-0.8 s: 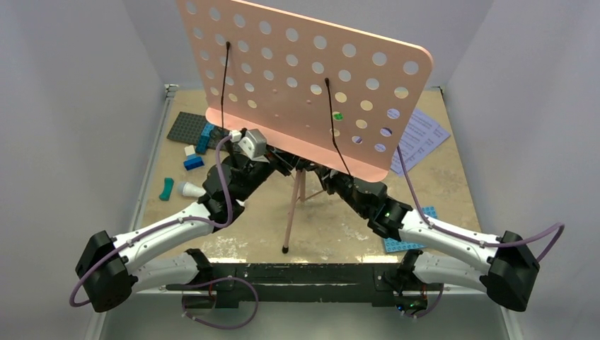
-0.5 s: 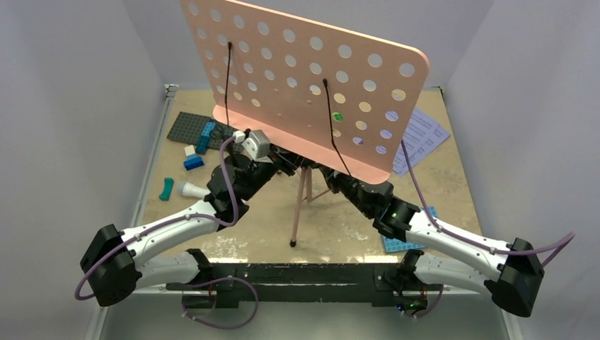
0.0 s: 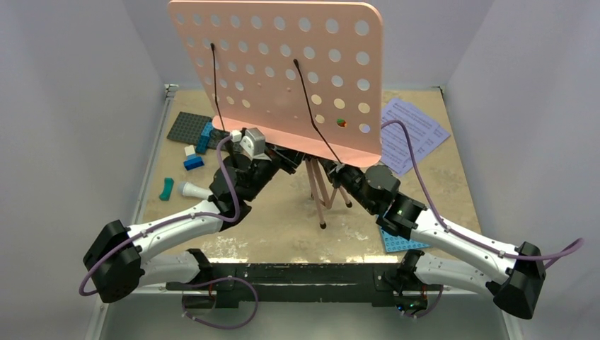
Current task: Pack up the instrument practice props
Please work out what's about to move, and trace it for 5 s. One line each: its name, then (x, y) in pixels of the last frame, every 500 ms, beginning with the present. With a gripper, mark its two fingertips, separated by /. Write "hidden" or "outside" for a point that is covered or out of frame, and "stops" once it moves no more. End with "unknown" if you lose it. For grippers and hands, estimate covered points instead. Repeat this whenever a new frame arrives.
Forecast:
pink perforated music stand: (284, 96) (279, 101) (278, 100) (278, 98) (279, 98) (282, 98) (286, 95) (308, 93) (309, 92) (305, 95) (320, 99)
robot's left gripper: (307, 130)/(312, 133) (303, 135)/(308, 139) (300, 133)/(305, 137) (299, 132)/(304, 135) (301, 133)/(306, 136) (301, 133)/(306, 137) (302, 132)/(307, 135) (310, 134)/(315, 138) (314, 138)/(318, 143) (313, 140)/(318, 144) (320, 142)/(326, 145)
robot's right gripper: (320, 154)/(323, 152) (317, 161)/(327, 153) (316, 171)/(338, 153) (302, 181)/(322, 161) (293, 173)/(314, 156) (292, 167)/(304, 157) (293, 166)/(305, 156) (297, 174)/(308, 165) (300, 185)/(310, 176) (304, 196)/(313, 187) (306, 198)/(316, 192)

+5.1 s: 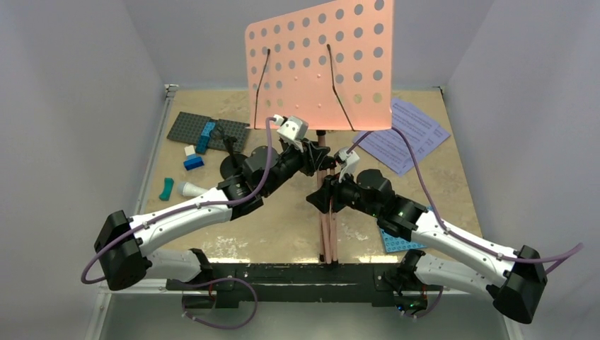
pink perforated music stand: (322, 100) (318, 114) (307, 134) (304, 139) (306, 146) (309, 153) (313, 158) (317, 165) (319, 169) stops
robot's left gripper: (321, 142)/(326, 145) (318, 147)/(326, 150) (308, 141)/(313, 143) (307, 139)/(307, 139) (319, 144)/(319, 144) (329, 147)/(329, 147) (332, 149)/(335, 151) (330, 147)/(345, 158) (319, 159)/(338, 172) (301, 169)/(322, 181) (253, 174)/(279, 178)
robot's right gripper: (307, 198)/(316, 192) (312, 201)/(322, 197) (312, 200)/(322, 197) (310, 200)/(319, 198) (315, 205)/(324, 204) (316, 205)/(325, 205) (318, 209)/(328, 209) (321, 213)/(330, 214) (324, 215)/(338, 216) (328, 207)/(352, 207) (343, 201)/(365, 195)

